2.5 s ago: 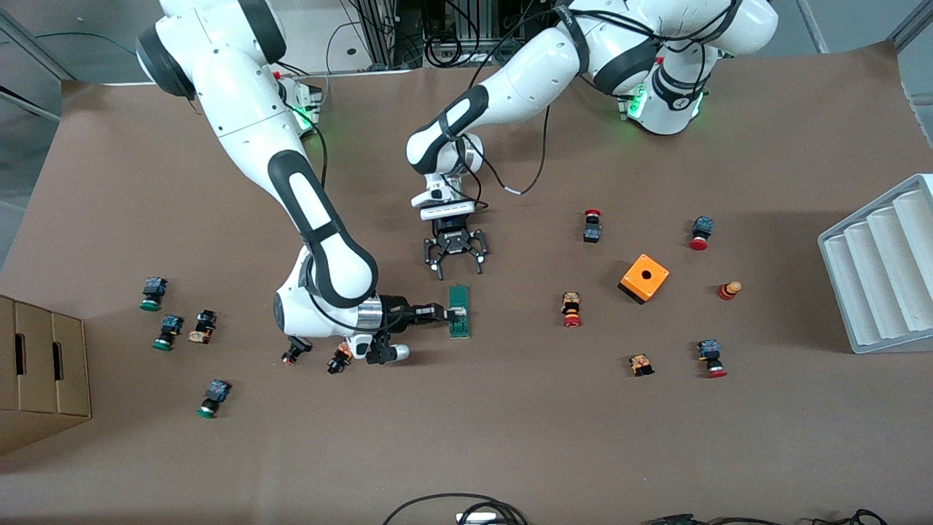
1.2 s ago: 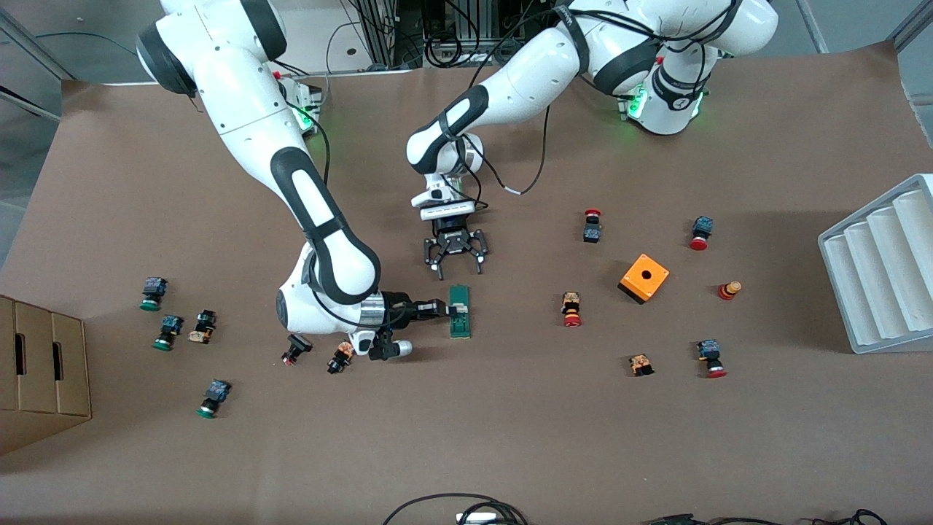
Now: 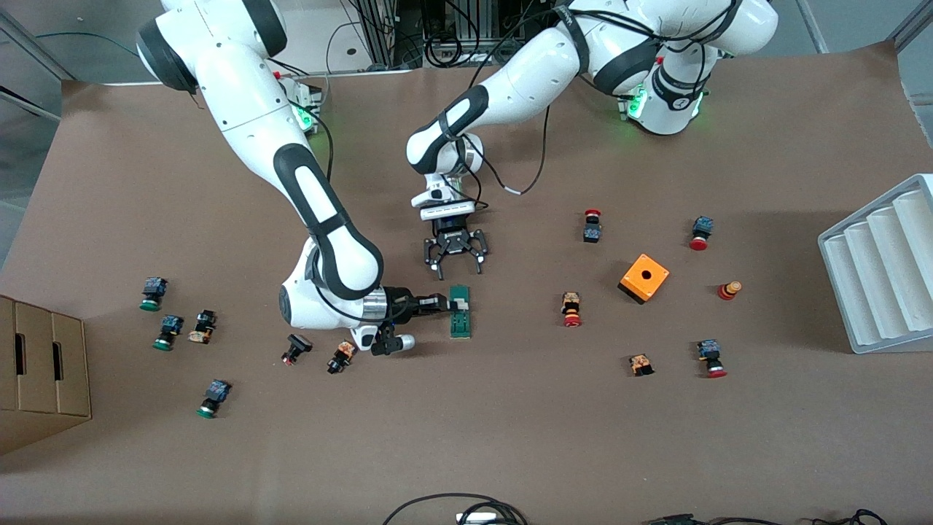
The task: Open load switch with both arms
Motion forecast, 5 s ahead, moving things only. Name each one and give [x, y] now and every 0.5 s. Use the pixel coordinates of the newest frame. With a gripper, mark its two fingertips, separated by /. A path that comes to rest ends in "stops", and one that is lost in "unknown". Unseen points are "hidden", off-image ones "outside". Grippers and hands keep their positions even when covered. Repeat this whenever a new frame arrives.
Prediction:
robot's right gripper: [455, 306]/[456, 306] [456, 305]/[456, 305] [455, 304]/[456, 304] [455, 303]/[456, 302] [455, 300]/[455, 300] [456, 298]/[457, 298] [456, 297]/[456, 297] [456, 297]/[456, 297] [457, 296]/[457, 296] [460, 287]/[474, 282] [450, 285]/[474, 278]

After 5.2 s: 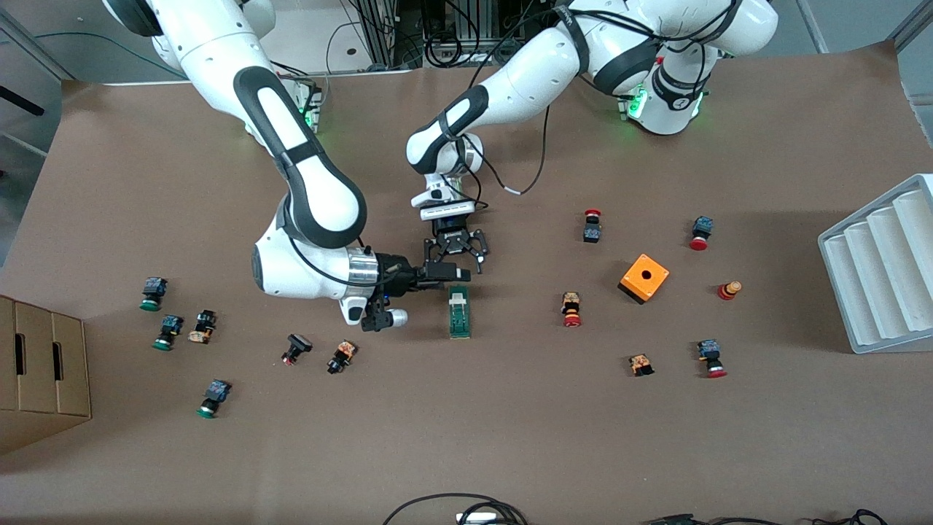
robot's left gripper: [442, 282]/[478, 276] [442, 282]/[477, 274] [442, 280]/[477, 271] [440, 266]/[474, 255] [449, 256]/[480, 250] [467, 251]/[496, 258] [490, 248]/[522, 265] [541, 246]/[585, 270] [627, 241]/[683, 265] [713, 234]/[778, 249] [776, 214]/[838, 226]
robot's right gripper: [445, 284]/[470, 277] [415, 291]/[443, 282] [386, 299]/[418, 285] [345, 301]/[383, 286] [261, 303]/[303, 290] [180, 297]/[228, 287] [124, 299]/[176, 294] [92, 292]/[144, 290] stops

